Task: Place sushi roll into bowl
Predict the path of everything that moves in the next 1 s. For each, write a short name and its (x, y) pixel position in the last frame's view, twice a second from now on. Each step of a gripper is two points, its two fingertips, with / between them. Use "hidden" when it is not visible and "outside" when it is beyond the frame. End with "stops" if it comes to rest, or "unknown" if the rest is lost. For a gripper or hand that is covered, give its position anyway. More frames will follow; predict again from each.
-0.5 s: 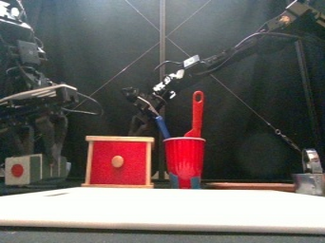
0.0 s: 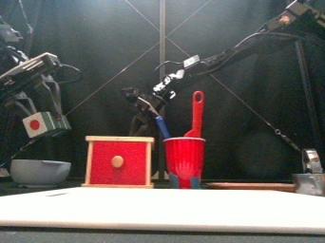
green and white toy sushi roll: (46, 125) (41, 140) hidden
robot's left gripper: (44, 126)/(67, 113) (34, 136)/(56, 125) (33, 149)/(58, 138)

